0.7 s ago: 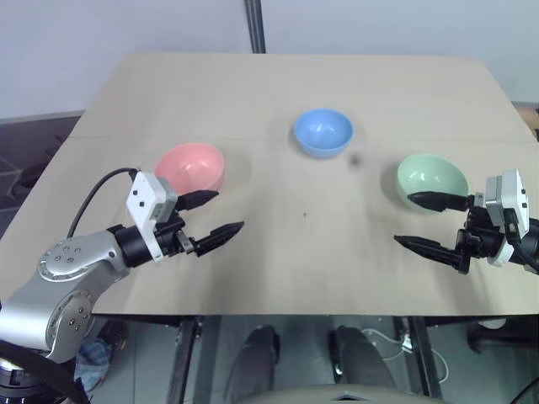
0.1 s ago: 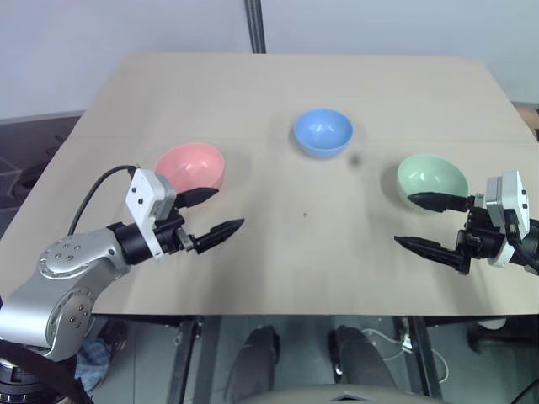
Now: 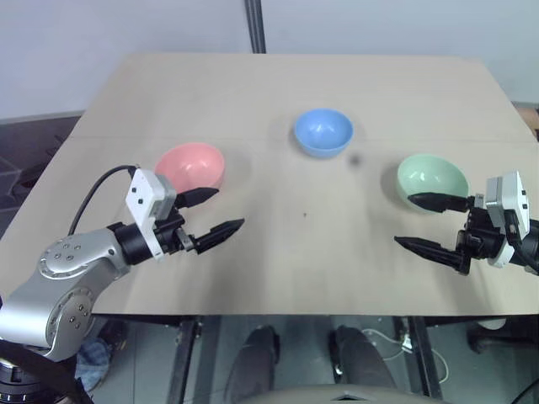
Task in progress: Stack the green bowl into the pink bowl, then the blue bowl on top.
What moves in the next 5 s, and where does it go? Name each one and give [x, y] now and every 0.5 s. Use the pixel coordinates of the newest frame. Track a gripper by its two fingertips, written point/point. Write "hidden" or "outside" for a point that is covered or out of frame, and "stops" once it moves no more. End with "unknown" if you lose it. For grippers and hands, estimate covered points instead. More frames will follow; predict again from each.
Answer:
pink bowl: [190, 171] [190, 171] [189, 170] [185, 167] [225, 181] [265, 193] [283, 197] [302, 201] stops
left gripper: [219, 190]/[245, 219] [199, 180]/[228, 204] [190, 180]/[221, 205] [196, 181]/[215, 195] [233, 199]/[244, 206] [254, 204]/[265, 220] [252, 193]/[263, 218] [250, 182]/[262, 216] [230, 174]/[243, 208] [223, 178]/[236, 212] [217, 179]/[229, 214]
right gripper: [407, 197]/[393, 237] [406, 183]/[391, 226] [405, 179]/[390, 222] [405, 182]/[389, 224] [406, 183]/[390, 225] [406, 183]/[390, 225] [407, 184]/[390, 226] [408, 186]/[391, 227] [410, 189]/[393, 219] [413, 193]/[398, 211] [413, 196]/[400, 204]

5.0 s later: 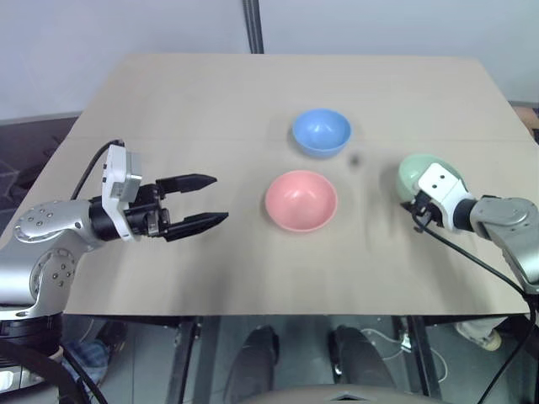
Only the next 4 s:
green bowl: [431, 182] [334, 166] [298, 176] [302, 197] [297, 197] [292, 197] [290, 194] [293, 194] [296, 194]
blue bowl: [323, 132] [323, 132] [323, 132] [323, 132] [318, 131] [315, 128] [315, 121] [292, 135] [297, 183]
left gripper: [217, 179]/[229, 214] [220, 177]/[229, 214] [219, 173]/[228, 210] [211, 155]/[227, 187] [207, 151]/[227, 178] [205, 148]/[228, 172] [212, 151]/[233, 177] [230, 161]/[243, 193] [241, 171]/[249, 205]
right gripper: [413, 196]/[400, 204] [328, 188]/[315, 200] [295, 168]/[282, 190] [307, 136]/[293, 165] [307, 141]/[296, 159] [307, 143]/[299, 152] [306, 138]/[297, 148] [287, 147]/[278, 168] [283, 167]/[282, 214]

